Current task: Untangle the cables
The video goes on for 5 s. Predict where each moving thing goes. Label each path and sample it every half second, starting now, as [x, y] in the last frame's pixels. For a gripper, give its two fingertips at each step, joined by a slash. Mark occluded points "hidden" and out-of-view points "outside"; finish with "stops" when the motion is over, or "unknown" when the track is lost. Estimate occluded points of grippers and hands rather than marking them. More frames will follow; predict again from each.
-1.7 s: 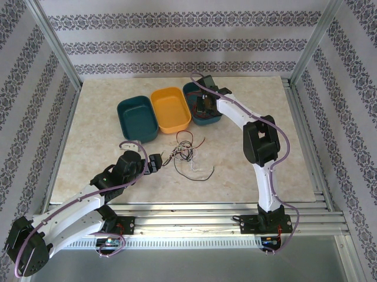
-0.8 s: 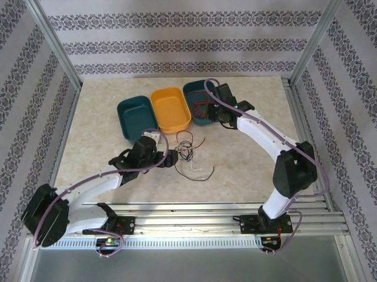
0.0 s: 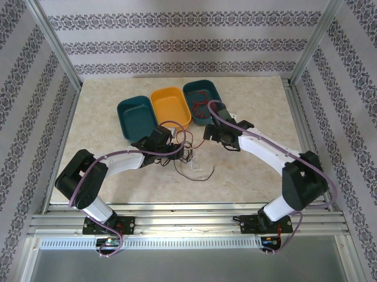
red cable: [187, 143] [187, 143] [187, 143] [187, 144] [189, 145] [199, 147] [206, 151] [205, 153] stops
robot's left gripper: [172, 149]/[181, 150] [173, 156]/[176, 156] [175, 155]/[177, 155] [175, 155]/[177, 155] [175, 156]/[177, 156] [172, 155]/[174, 155] stops
robot's right gripper: [210, 134]/[230, 139] [198, 135]/[217, 139] [198, 139]/[214, 141] [198, 139]/[208, 141] [203, 142]/[204, 142] [223, 145]/[223, 145] [230, 140]/[236, 142] [213, 139]/[221, 141] [208, 149]/[215, 151] [206, 151]/[214, 154] [206, 154]/[215, 157]

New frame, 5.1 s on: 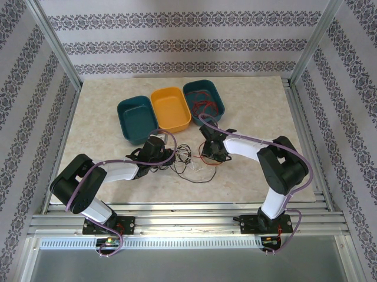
red cable: [205, 155] [203, 154] [202, 153] [201, 153] [200, 149] [206, 129] [210, 95] [204, 97] [198, 100] stops
robot's right gripper: [206, 154]/[215, 157] [208, 153]/[211, 154] [206, 148]/[211, 150] [203, 154]/[209, 155] [208, 153]/[208, 153] [220, 128]/[220, 128] [223, 90]/[223, 90] [216, 99]/[216, 99] [209, 97]/[209, 97] [211, 97]/[211, 97] [211, 92]/[211, 92]

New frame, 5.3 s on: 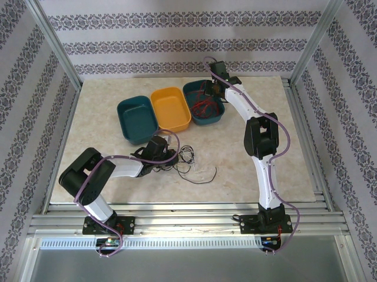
white cable: [180, 156] [181, 156] [182, 156] [182, 156] [182, 156] [182, 156] [182, 156] [180, 154] [178, 145] [178, 128] [177, 109]
robot's left gripper: [175, 156]/[177, 156] [176, 156]/[177, 156] [177, 155]/[178, 154] [176, 154]/[179, 154] [171, 151]/[178, 150] [169, 151]/[175, 151] [174, 153]/[175, 153] [171, 143]/[172, 143] [170, 136]/[170, 136] [170, 119]/[170, 119] [169, 96]/[169, 96]
robot's right gripper: [213, 91]/[213, 91] [214, 89]/[214, 89] [211, 92]/[213, 92] [210, 92]/[217, 92] [209, 117]/[220, 118] [202, 149]/[223, 150] [202, 149]/[223, 151] [197, 149]/[218, 151] [187, 147]/[205, 147] [186, 150]/[202, 148] [189, 149]/[207, 147]

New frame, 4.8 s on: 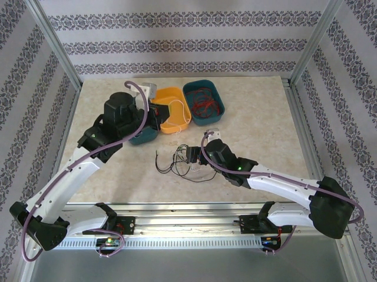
white cable: [177, 116] [175, 98] [174, 86] [171, 67] [166, 54] [182, 64] [179, 74] [177, 92] [176, 98] [174, 106] [174, 108]
robot's left gripper: [170, 107]/[170, 107] [165, 76]/[165, 76] [163, 54]/[163, 54] [159, 27]/[159, 27] [162, 20]/[162, 20] [168, 21]/[168, 21] [168, 30]/[168, 30] [173, 63]/[173, 63] [172, 73]/[172, 73] [169, 93]/[171, 93] [160, 102]/[171, 103]
robot's right gripper: [189, 148]/[207, 147] [189, 150]/[207, 149] [189, 151]/[207, 150] [188, 150]/[208, 149] [190, 150]/[209, 149] [193, 149]/[213, 149] [194, 149]/[214, 149] [198, 149]/[218, 150] [203, 148]/[224, 150] [209, 148]/[230, 151] [213, 149]/[233, 154]

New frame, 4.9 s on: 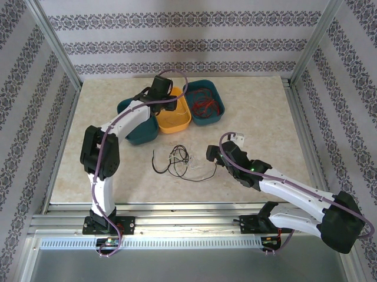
white cable: [187, 160] [187, 160] [187, 160] [187, 160] [188, 160] [189, 161] [190, 161] [189, 157] [187, 150] [187, 135] [187, 119]
robot's left gripper: [162, 101]/[171, 102] [156, 126]/[168, 126] [160, 153]/[170, 152] [162, 158]/[172, 153] [165, 158]/[174, 152] [169, 157]/[170, 156] [174, 147]/[174, 147] [179, 143]/[179, 143] [181, 134]/[181, 134] [179, 122]/[179, 122] [179, 110]/[179, 110]
robot's right gripper: [212, 148]/[232, 153] [215, 149]/[235, 154] [214, 152]/[234, 158] [211, 152]/[231, 158] [210, 152]/[230, 157] [209, 152]/[229, 158] [203, 152]/[223, 155] [190, 152]/[208, 153] [189, 153]/[207, 155] [194, 154]/[212, 157] [197, 153]/[214, 156]

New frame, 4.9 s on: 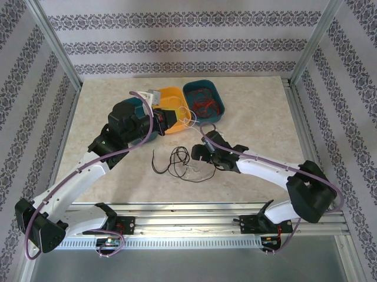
white cable: [188, 120] [182, 111] [177, 107] [174, 111] stops
robot's left gripper: [179, 112]/[179, 112] [171, 98]/[171, 98] [167, 90]/[167, 90] [168, 101]/[168, 101] [167, 109]/[167, 109] [168, 103]/[171, 103] [162, 107]/[170, 108] [153, 125]/[163, 126] [160, 130]/[164, 131] [165, 113]/[165, 113] [160, 112]/[169, 114]
robot's right gripper: [196, 152]/[213, 156] [200, 152]/[220, 156] [203, 153]/[222, 157] stops

